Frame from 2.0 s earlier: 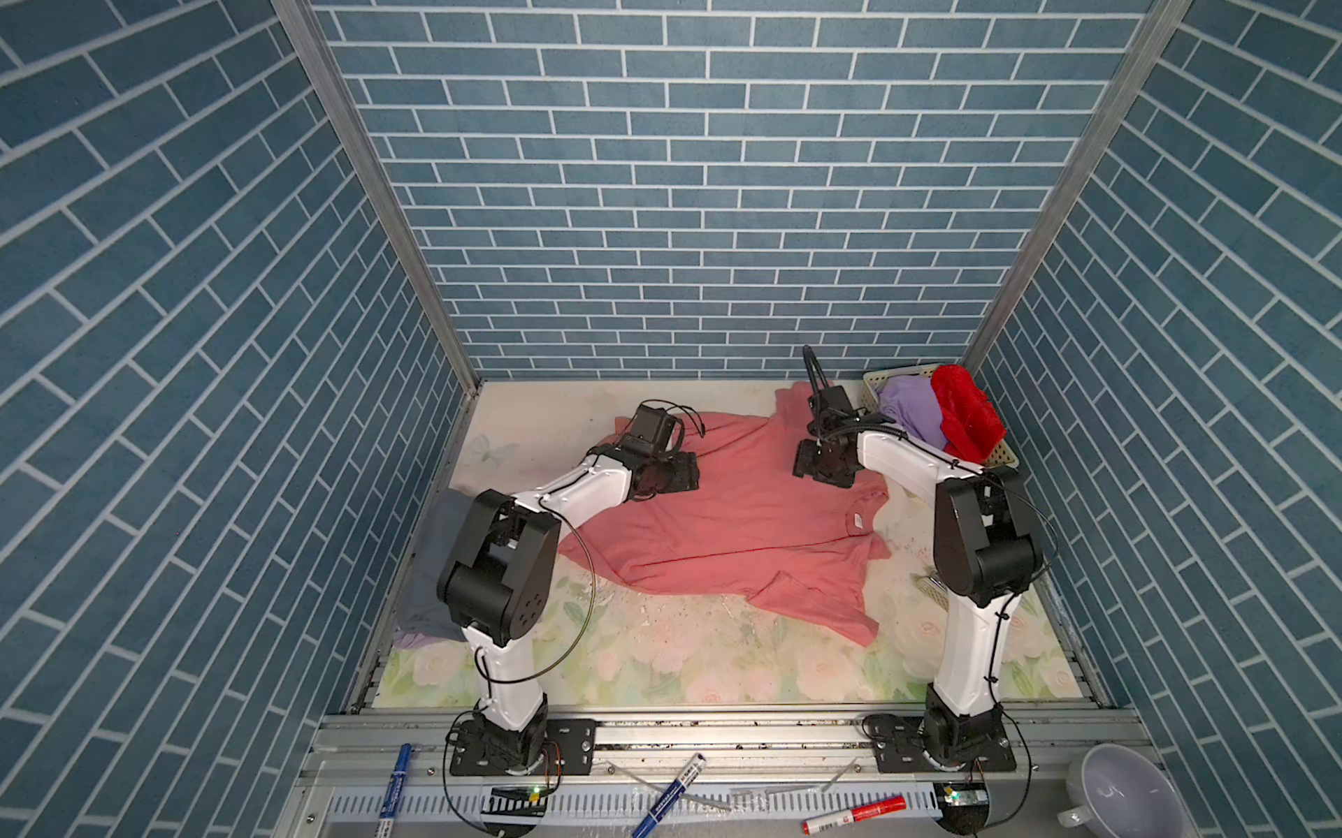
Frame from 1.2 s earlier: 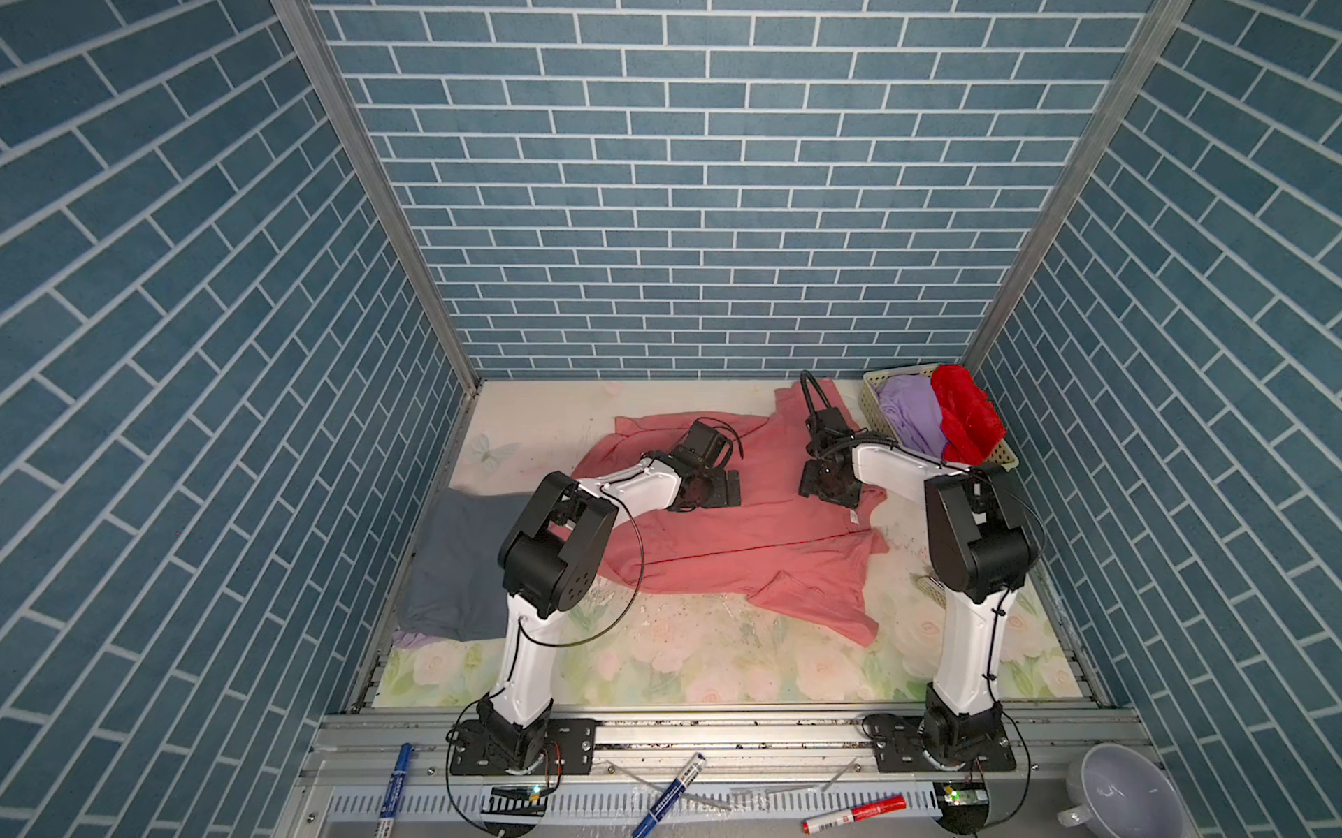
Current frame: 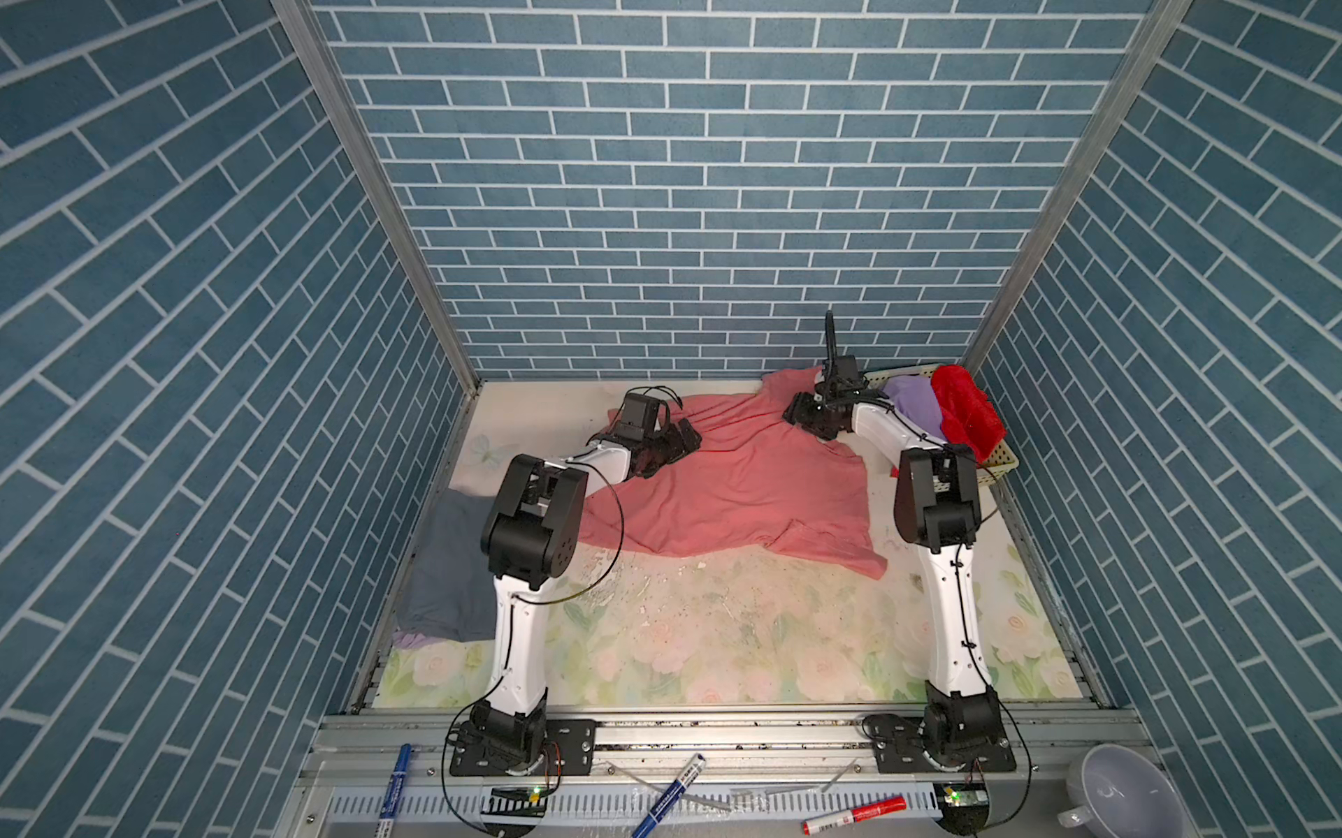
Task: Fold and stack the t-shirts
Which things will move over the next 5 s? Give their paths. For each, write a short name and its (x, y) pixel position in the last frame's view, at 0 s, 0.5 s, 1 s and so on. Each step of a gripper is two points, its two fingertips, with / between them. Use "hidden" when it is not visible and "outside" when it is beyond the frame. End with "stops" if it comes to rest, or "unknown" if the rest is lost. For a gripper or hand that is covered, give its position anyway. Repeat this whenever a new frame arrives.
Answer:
robot's left gripper: (666, 457)/(699, 436) (575, 504)/(615, 487) (562, 529)/(593, 516) (566, 540)/(573, 537) (573, 545)/(575, 543) stops
robot's right gripper: (781, 413)/(804, 423) (822, 447)/(850, 457) (856, 523)/(889, 537) (864, 560)/(897, 576) (875, 553)/(876, 553) (870, 570)/(885, 575) (846, 550)/(879, 562) (791, 515)/(816, 522) (792, 533)/(793, 534) (773, 576)/(792, 578) (827, 549)/(862, 560)

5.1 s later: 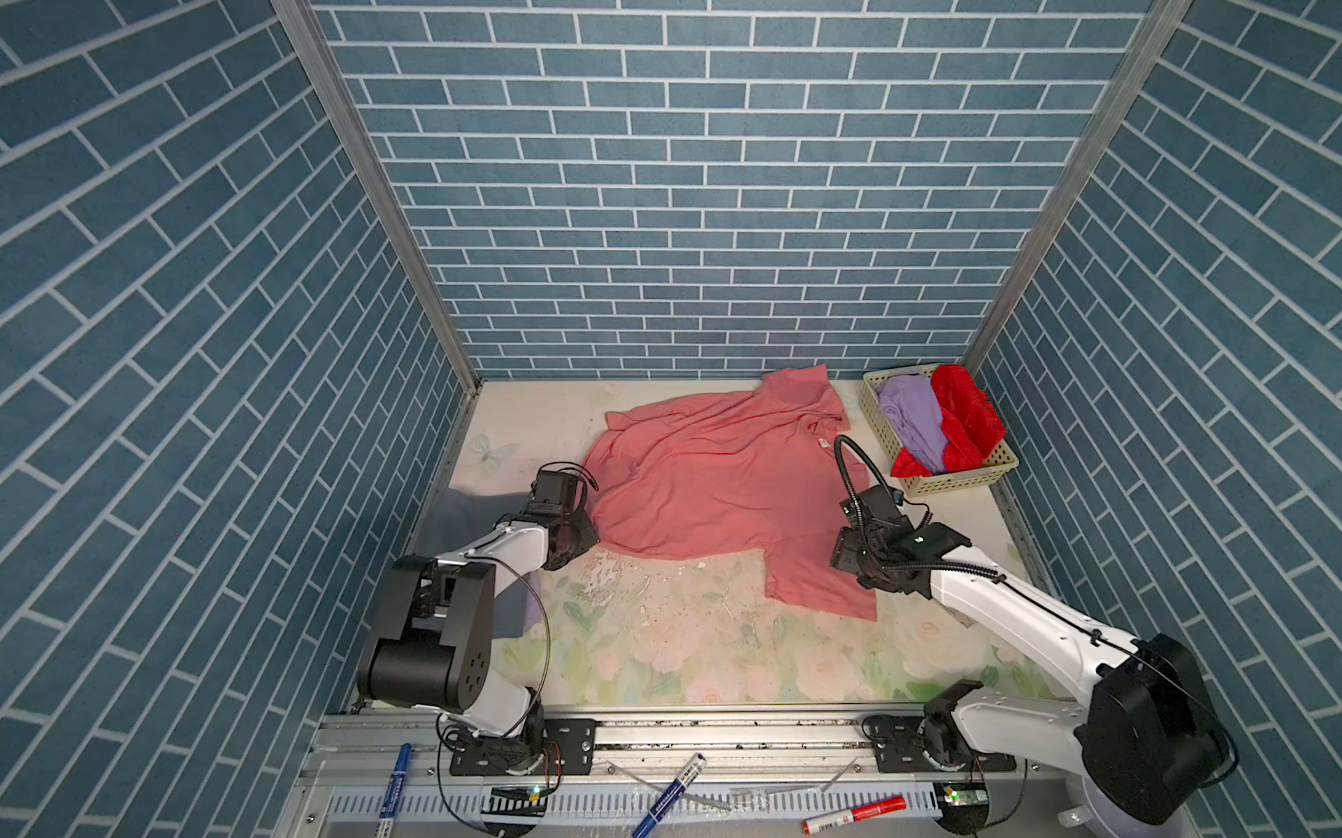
coral pink t-shirt: (736, 484) (736, 484) (736, 484) (724, 446) (763, 423) (747, 456) (742, 356) (727, 457) (723, 488) stops
robot's left gripper: (579, 542)/(581, 541) (579, 544)/(581, 543) (578, 545)/(580, 543) (573, 470)/(575, 469) (513, 381)/(516, 380) (566, 361)/(569, 360) (540, 297)/(543, 297) (547, 510)/(564, 505) (549, 521)/(585, 505) (598, 524)/(629, 508) (598, 535)/(627, 517)
robot's right gripper: (839, 552)/(877, 565) (847, 591)/(887, 608) (838, 571)/(839, 571) (869, 407)/(870, 407) (1012, 217)/(1014, 217) (875, 227)/(876, 227) (950, 205)/(951, 205) (900, 479)/(903, 479) (871, 474)/(894, 484) (815, 452)/(833, 459) (808, 492)/(822, 497)

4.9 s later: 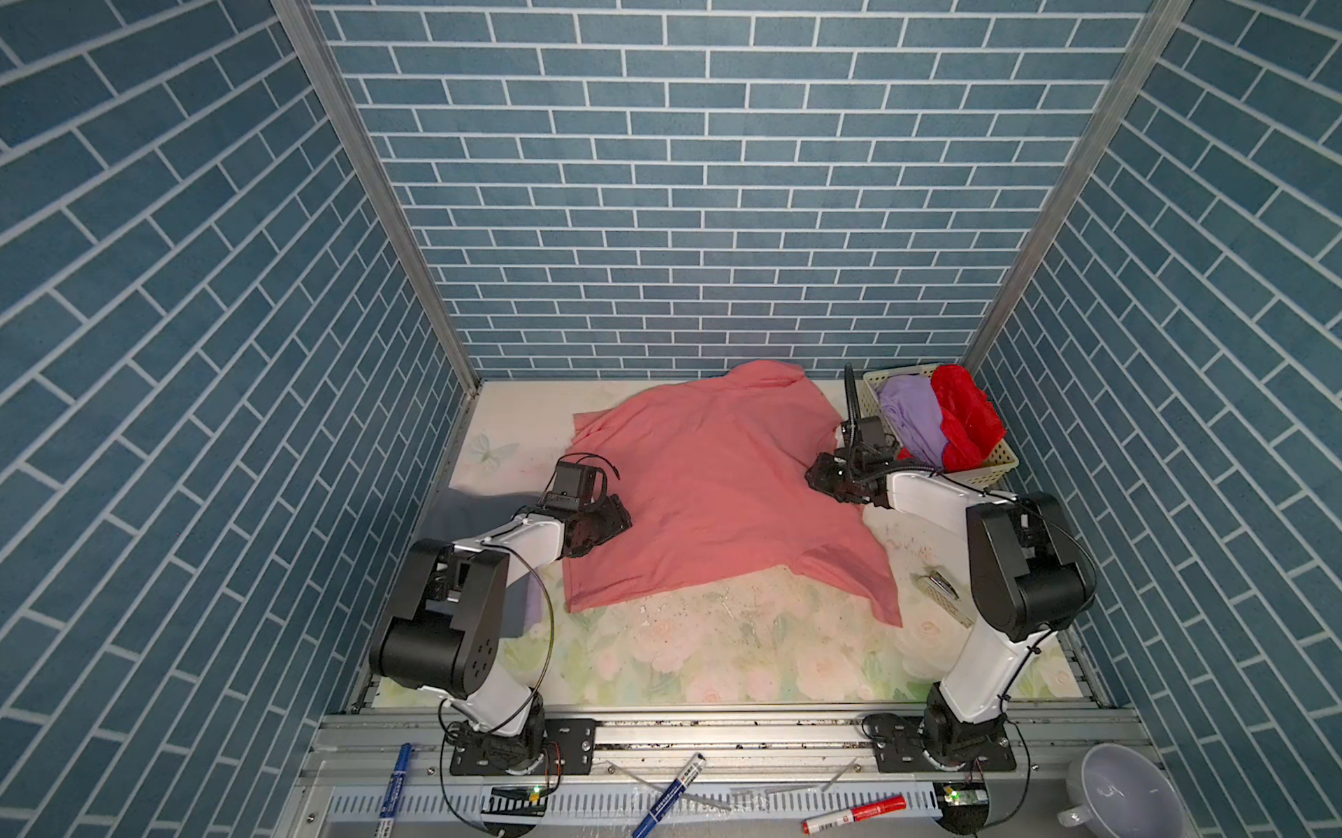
coral pink t-shirt: (723, 488) (721, 494) (721, 500) (723, 503) (723, 503) (723, 516) (723, 538) stops
robot's left gripper: (599, 535)/(629, 517) (585, 547)/(615, 529) (578, 530)/(615, 514) (595, 473)/(638, 460) (594, 485)/(637, 472) (586, 509)/(629, 494) (577, 538)/(621, 520) (573, 451)/(614, 439) (568, 441)/(604, 429) (583, 435)/(599, 430) (587, 437)/(601, 432)
robot's right gripper: (805, 475)/(820, 482) (821, 544)/(834, 549) (820, 511)/(842, 518) (795, 417)/(827, 426) (794, 454)/(823, 461) (800, 490)/(825, 495) (809, 521)/(838, 527) (809, 416)/(842, 422) (808, 392)/(837, 400) (792, 394)/(818, 402) (787, 399)/(802, 403)

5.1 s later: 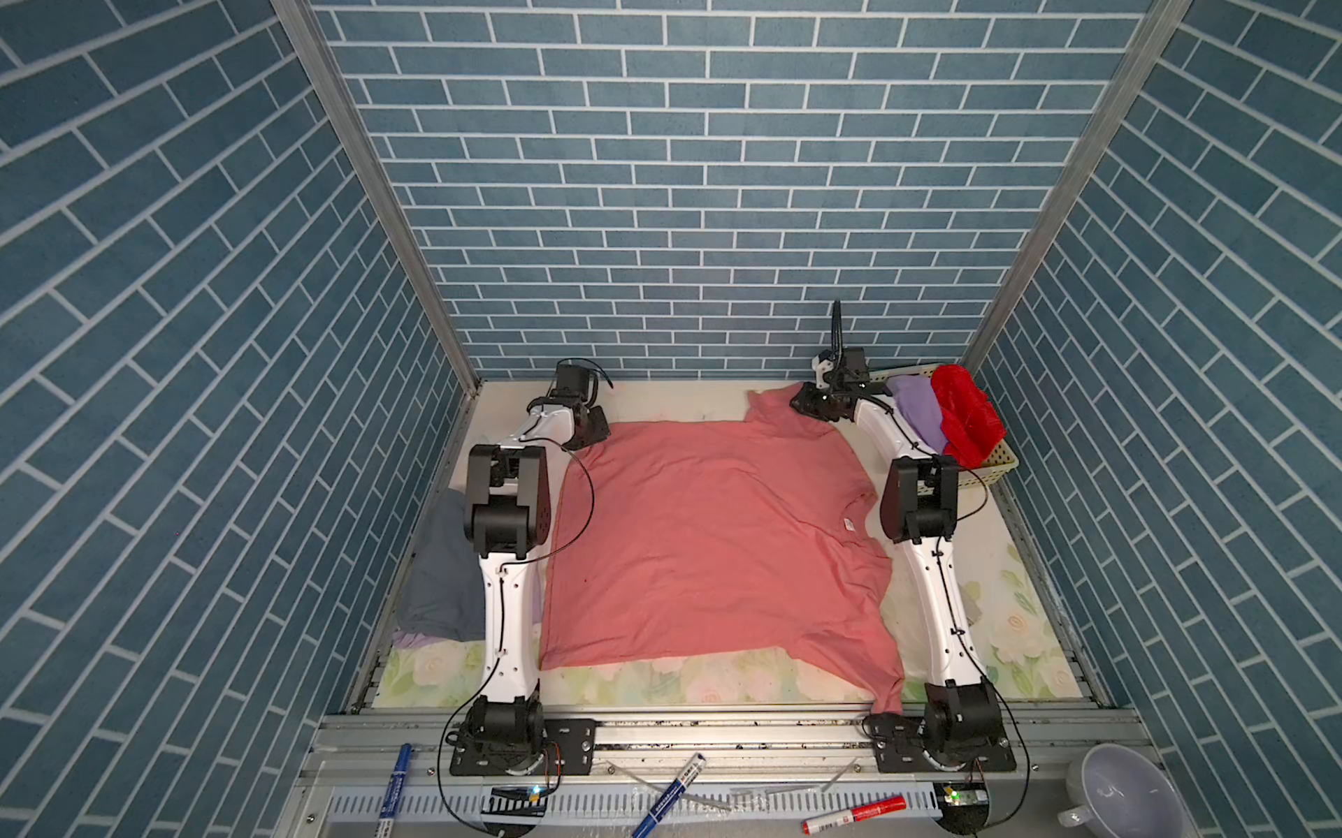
coral pink t-shirt: (723, 543) (723, 543) (723, 543) (723, 543) (723, 547) (722, 556) (721, 570) stops
robot's left gripper: (588, 437)/(601, 432) (590, 437)/(602, 433) (592, 439)/(603, 434) (593, 441)/(603, 437) (588, 430)/(589, 430) (576, 436)/(577, 435) (531, 501)/(563, 491) (559, 510)/(588, 499) (574, 496)/(598, 488) (585, 492)/(591, 490) (579, 486)/(581, 486)
robot's right gripper: (787, 402)/(795, 404) (790, 396)/(811, 400) (793, 400)/(817, 406) (789, 407)/(790, 407) (804, 380)/(805, 380) (823, 415)/(824, 415) (844, 477)/(865, 476) (828, 476)/(849, 478) (823, 486)/(844, 488) stops

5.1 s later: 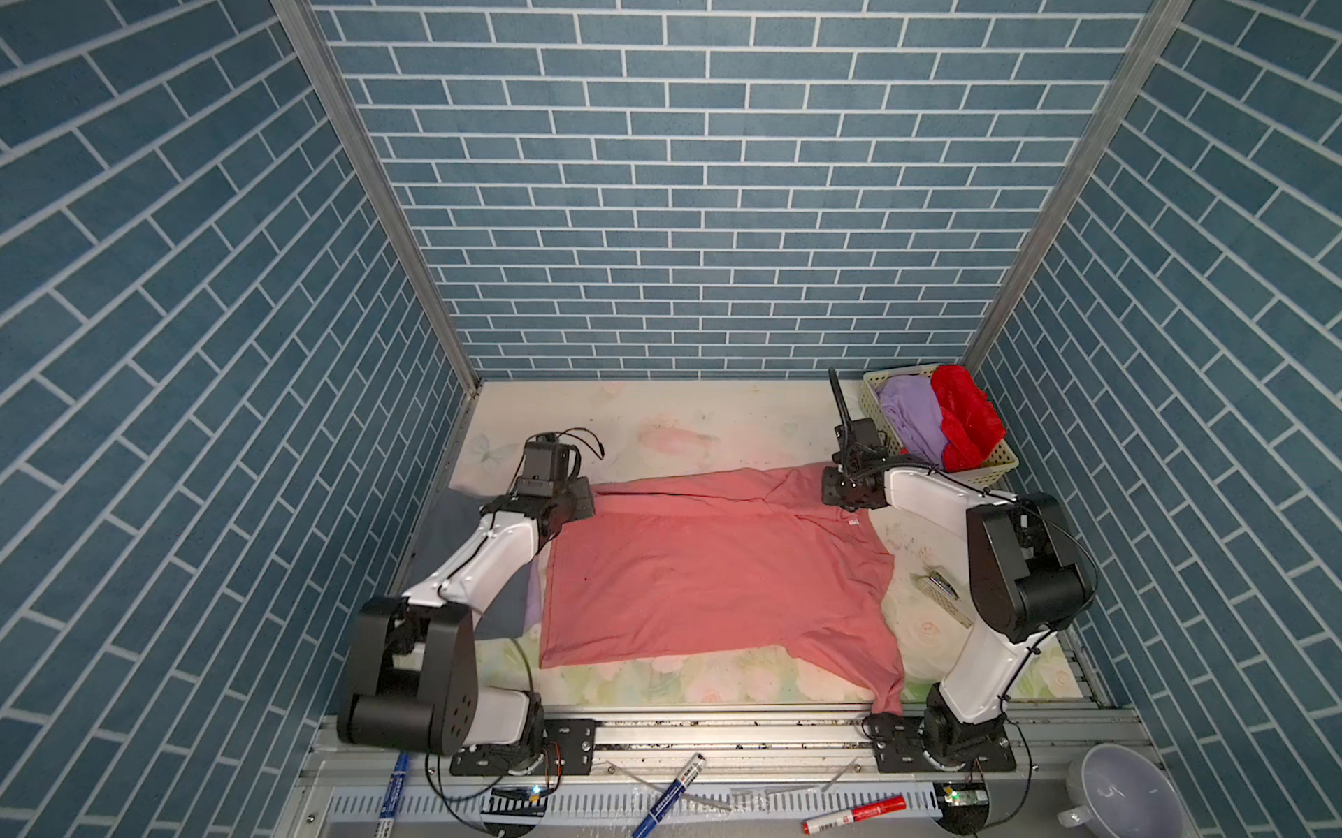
robot's left gripper: (575, 497)/(576, 497) (544, 534)/(567, 525) (576, 522)/(601, 515) (577, 524)/(602, 517) (576, 524)/(601, 516) (578, 526)/(603, 519) (579, 524)/(603, 517) stops
robot's right gripper: (827, 490)/(847, 492) (837, 485)/(861, 487) (801, 461)/(823, 464) (782, 475)/(791, 476) (791, 484)/(792, 484) (794, 489)/(818, 492) (809, 483)/(830, 485) (806, 483)/(810, 483) (826, 480)/(827, 480) (853, 546)/(875, 550) (811, 512)/(828, 515)

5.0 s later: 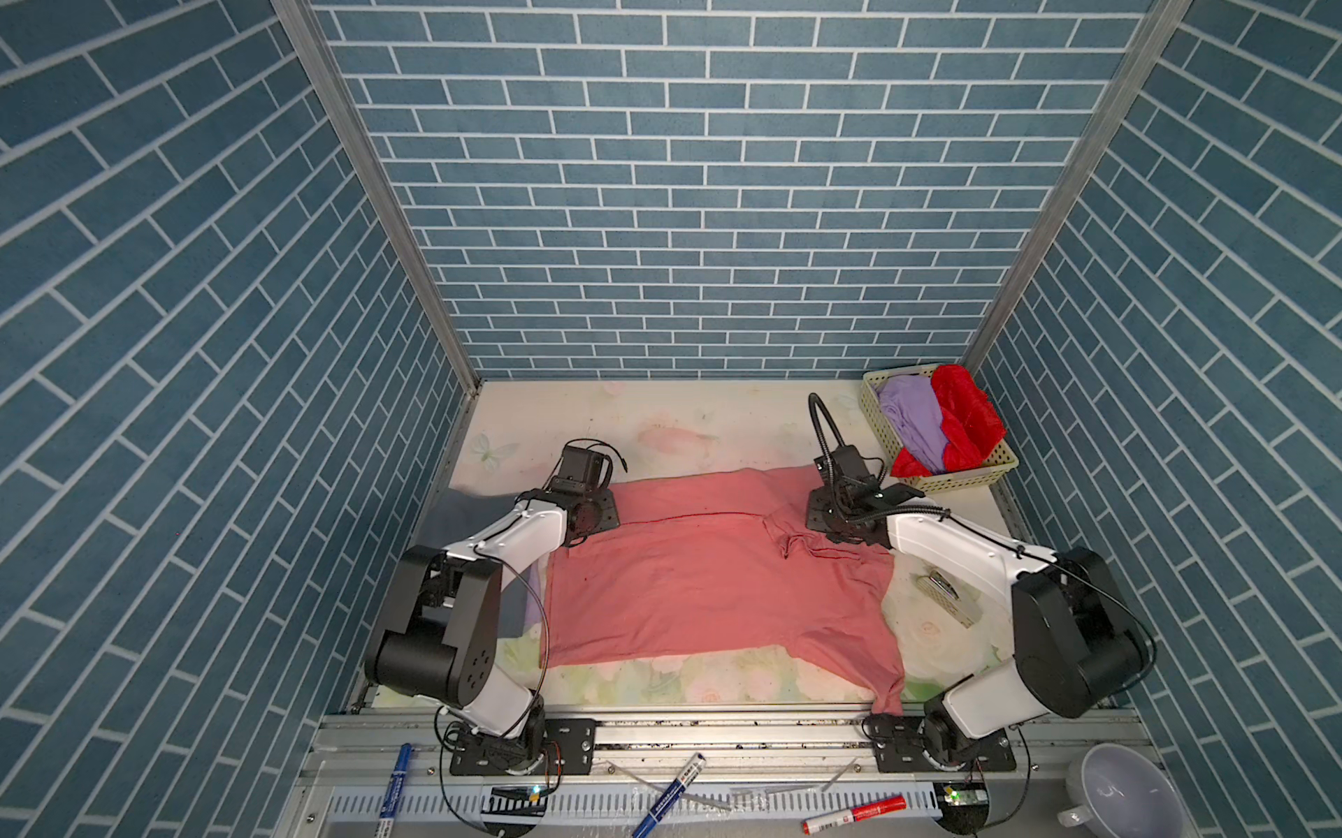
coral pink t-shirt: (721, 570) (721, 570) (721, 570) (729, 554) (737, 528) (738, 510) stops
robot's left gripper: (587, 520)/(613, 512) (587, 520)/(613, 512) (588, 516)/(616, 508) (582, 504)/(608, 493) (585, 456)/(607, 444) (582, 466)/(604, 453) (578, 504)/(600, 492) (584, 508)/(600, 498) (596, 453)/(597, 453) (589, 426)/(590, 426) (557, 474)/(566, 474)
robot's right gripper: (812, 512)/(828, 515) (788, 545)/(795, 546) (813, 503)/(829, 507) (810, 495)/(825, 500) (798, 436)/(811, 441) (801, 442)/(815, 448) (810, 455)/(831, 464) (824, 468)/(845, 479) stops

